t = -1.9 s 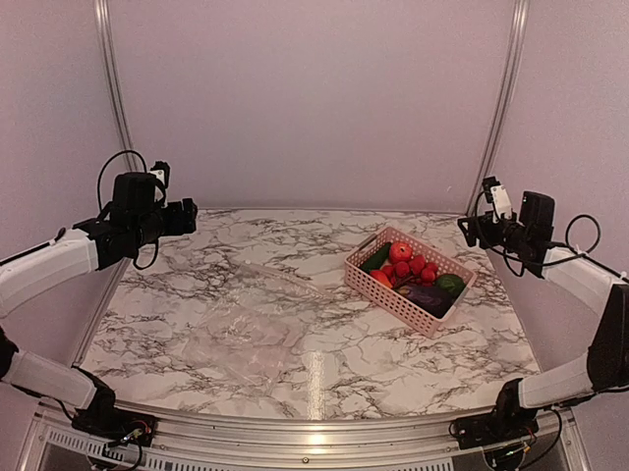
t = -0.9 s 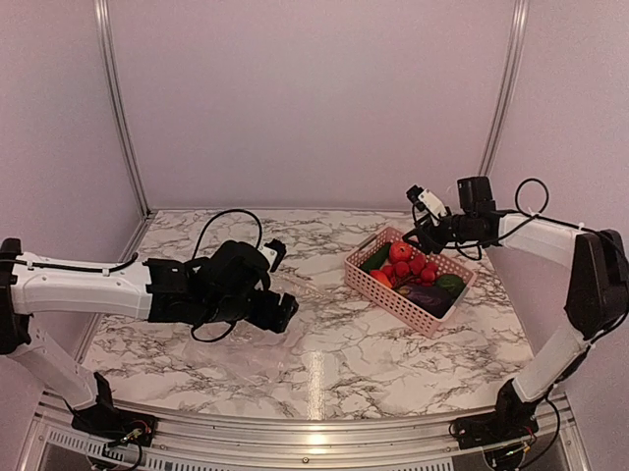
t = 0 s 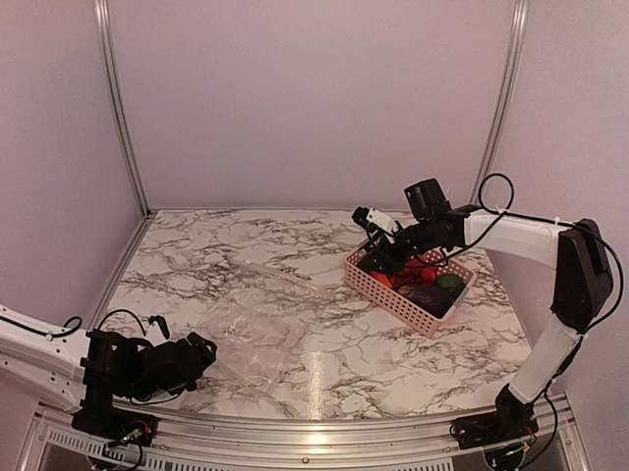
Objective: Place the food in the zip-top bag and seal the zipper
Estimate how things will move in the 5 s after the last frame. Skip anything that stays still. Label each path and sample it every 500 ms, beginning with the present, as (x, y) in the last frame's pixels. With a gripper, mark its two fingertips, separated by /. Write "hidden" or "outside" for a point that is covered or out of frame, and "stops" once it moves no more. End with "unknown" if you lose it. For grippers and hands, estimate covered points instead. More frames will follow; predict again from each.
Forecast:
clear zip-top bag: (255, 322) (255, 302) (255, 283) (259, 302) (246, 310) (242, 310) (242, 311) (240, 311) (236, 308) (246, 283) (254, 274)
robot's left gripper: (192, 367)/(214, 345) (196, 343)/(204, 334) (195, 279)/(195, 279) (202, 279)/(202, 279) (170, 234)/(196, 245) (289, 259)/(320, 271) (293, 299)/(315, 308) (287, 306)/(302, 312) (288, 305)/(288, 305) (285, 252)/(285, 252) (285, 259)/(286, 259)
robot's right gripper: (358, 266)/(365, 250) (359, 273)/(365, 258) (358, 273)/(363, 259) (357, 277)/(361, 263) (356, 278)/(360, 266) (380, 260)/(388, 250) (384, 253)/(392, 243) (383, 253)/(392, 244) (382, 253)/(391, 244) (335, 247)/(343, 238) (310, 263)/(318, 260)

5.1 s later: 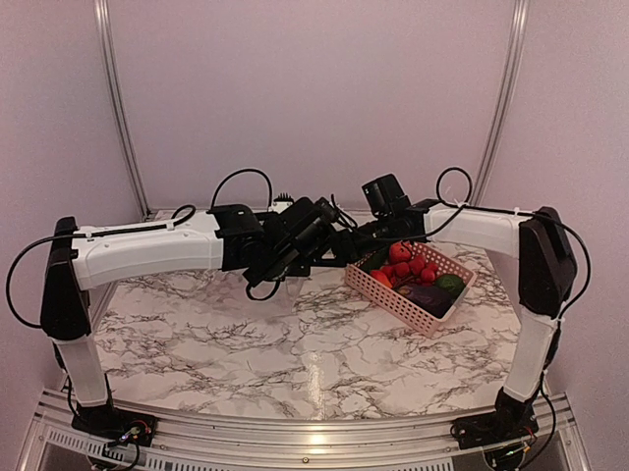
clear zip-top bag: (255, 274) (258, 273) (260, 273) (259, 270) (256, 266) (246, 267) (234, 273) (236, 279) (239, 282) (241, 282) (248, 280)
purple eggplant: (426, 299) (426, 299) (426, 299) (426, 299) (426, 299) (426, 299) (426, 299) (426, 299) (426, 299) (426, 298) (397, 289)
robot's left gripper: (287, 256)/(288, 256) (290, 259)/(291, 259) (286, 258)/(290, 258) (281, 261)/(293, 261) (265, 253)/(265, 253) (256, 254)/(256, 254) (238, 269)/(238, 269) (250, 275)/(250, 275) (256, 280)/(256, 280) (258, 281)/(259, 281) (265, 280)/(265, 280)
robot's right gripper: (308, 263)/(316, 261) (301, 257)/(306, 257) (301, 253)/(301, 253) (299, 248)/(299, 248) (313, 254)/(313, 254) (317, 255)/(322, 252) (384, 227)/(392, 218) (423, 276)/(431, 264) (426, 300)/(435, 278) (424, 307)/(431, 291) (423, 275)/(431, 259)

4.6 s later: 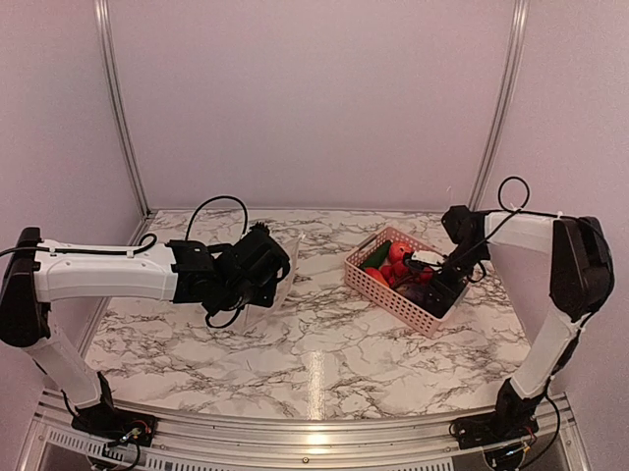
clear zip-top bag: (242, 282) (250, 280) (259, 280) (273, 287) (289, 294) (308, 301) (295, 291) (287, 286) (280, 285) (273, 287) (271, 288)
purple eggplant: (426, 298) (386, 285) (352, 275) (350, 283) (350, 291) (358, 297) (350, 287) (349, 321) (357, 350) (372, 353) (368, 350)
robot's left gripper: (260, 280)/(260, 280) (269, 282)/(269, 282) (285, 274)/(285, 274) (296, 270)/(296, 270) (323, 284)/(323, 284) (337, 287)/(337, 287) (329, 286)/(329, 286) (322, 289)/(322, 289) (317, 284)/(317, 284) (299, 281)/(299, 281) (296, 282)/(296, 282)
robot's right gripper: (424, 306)/(431, 290) (414, 265)/(421, 249) (355, 281)/(355, 270) (342, 293)/(344, 295) (346, 276)/(353, 284) (348, 281)/(356, 293) (355, 270)/(362, 292) (353, 263)/(362, 271) (360, 299)/(367, 288) (393, 350)/(378, 312) (386, 368)/(366, 335)

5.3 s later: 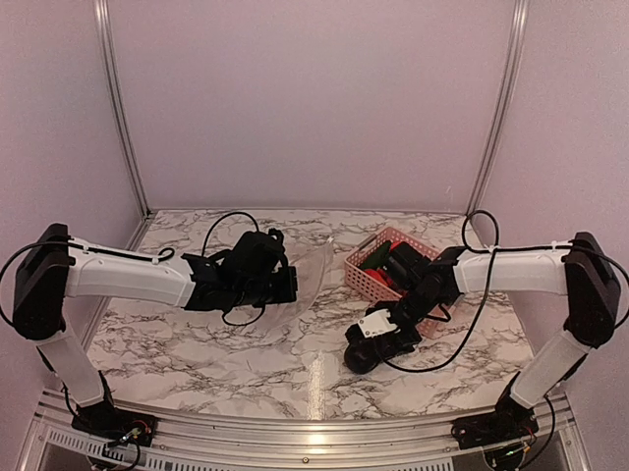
clear zip-top bag: (271, 288) (275, 288) (277, 288) (292, 283) (300, 284) (305, 282) (303, 274) (295, 273) (290, 278) (284, 280) (279, 278)
purple eggplant: (367, 350) (325, 296) (332, 290) (338, 303) (341, 303) (346, 298) (348, 278) (340, 265) (330, 267) (324, 285) (317, 286)
robot's left gripper: (295, 285)/(295, 285) (296, 282)/(296, 282) (301, 274)/(301, 274) (326, 272)/(327, 272) (337, 284)/(337, 284) (337, 287)/(337, 287) (343, 281)/(343, 281) (325, 271)/(325, 271) (314, 271)/(314, 271) (306, 268)/(306, 268) (303, 263)/(303, 263)
robot's right gripper: (377, 362)/(364, 336) (336, 309)/(330, 285) (331, 284)/(338, 280) (332, 294)/(341, 299) (337, 285)/(343, 301) (338, 279)/(343, 297) (343, 257)/(347, 279) (347, 240)/(350, 268) (344, 246)/(350, 260) (338, 266)/(346, 269) (341, 283)/(350, 283)

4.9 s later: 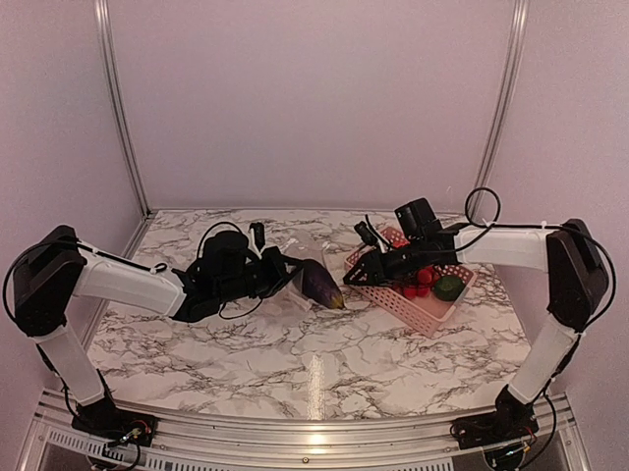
clear zip-top bag: (279, 278) (279, 279) (278, 279) (275, 275) (270, 265) (265, 263) (275, 291) (277, 282) (285, 260) (290, 240) (285, 236)
purple eggplant: (319, 284) (311, 293) (312, 291) (314, 287) (306, 283) (291, 285) (275, 302) (275, 298) (278, 287) (281, 280) (279, 280)
robot's left gripper: (302, 265)/(302, 265) (304, 263)/(304, 263) (305, 265)/(305, 265) (307, 267)/(307, 267) (332, 270)/(332, 270) (318, 275)/(318, 275) (311, 272)/(311, 272) (311, 260)/(311, 260) (293, 216)/(295, 216) (267, 210)/(267, 210) (264, 211)/(264, 211)
robot's right gripper: (344, 281)/(352, 282) (321, 294)/(332, 293) (326, 307)/(341, 304) (323, 312)/(327, 312) (317, 297)/(321, 299) (315, 289)/(318, 297) (331, 256)/(336, 263) (332, 270)/(342, 270) (329, 231)/(329, 231) (322, 218)/(325, 220) (377, 218)/(386, 207)

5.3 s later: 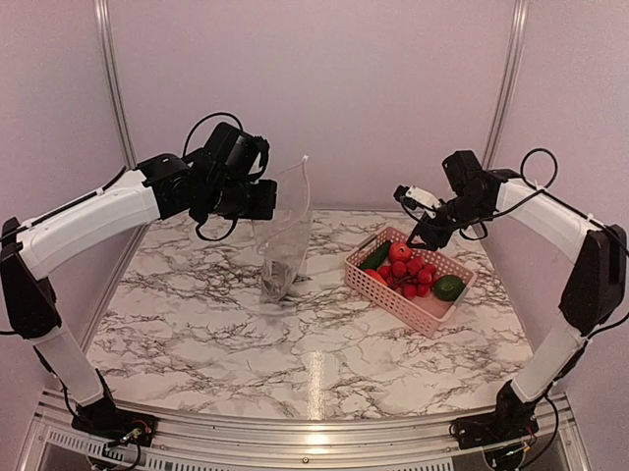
clear zip-top bag: (283, 234) (285, 238) (287, 240) (288, 240) (289, 240) (290, 240) stops
round green vegetable: (448, 287) (448, 287) (448, 287) (448, 283) (434, 251) (387, 191) (349, 175) (316, 171) (307, 197) (306, 217) (301, 226)
robot's left gripper: (268, 203)/(268, 203) (268, 218)/(268, 218) (270, 220)/(270, 220) (272, 220)/(272, 220) (272, 220)/(272, 220) (277, 217)/(277, 217) (293, 209)/(293, 209) (294, 209)/(294, 209) (290, 208)/(291, 208) stops
robot's right gripper: (407, 245)/(415, 234) (434, 275)/(439, 256) (443, 293)/(447, 270) (445, 293)/(447, 277) (434, 259)/(438, 244) (378, 191)/(379, 177) (339, 172)/(334, 165) (325, 165)/(321, 161) (308, 194)/(313, 182) (316, 207)/(317, 187) (316, 253)/(312, 233)

